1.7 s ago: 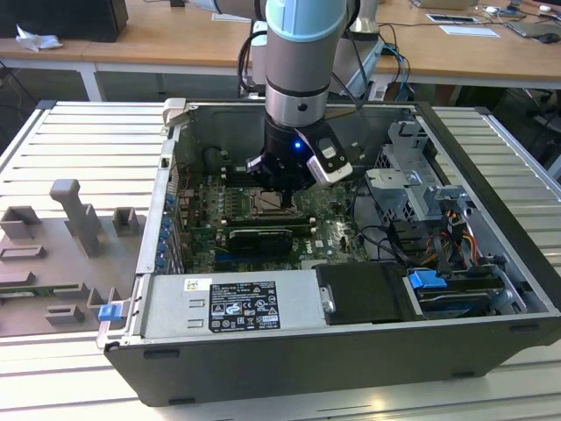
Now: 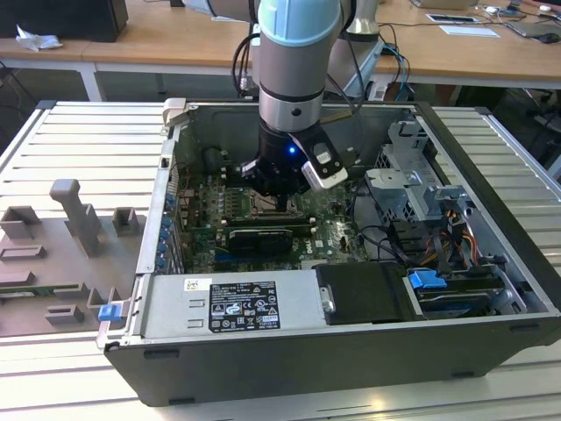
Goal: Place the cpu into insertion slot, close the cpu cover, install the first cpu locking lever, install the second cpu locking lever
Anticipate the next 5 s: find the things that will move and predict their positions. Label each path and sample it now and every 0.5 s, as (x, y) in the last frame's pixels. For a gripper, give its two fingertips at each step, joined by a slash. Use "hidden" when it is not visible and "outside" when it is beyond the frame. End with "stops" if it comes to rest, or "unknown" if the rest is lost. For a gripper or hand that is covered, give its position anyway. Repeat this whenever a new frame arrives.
metal cpu locking lever: (282, 207) (280, 208) (278, 210) (276, 211) (275, 212) stops
gripper: (281, 209)/(281, 209) (276, 210)/(276, 210) (271, 209)/(270, 209) (262, 210)/(262, 210) (258, 213)/(258, 213) (257, 213)/(257, 213) (255, 214)/(255, 214) (254, 216)/(254, 217) (254, 219)/(253, 219) stops

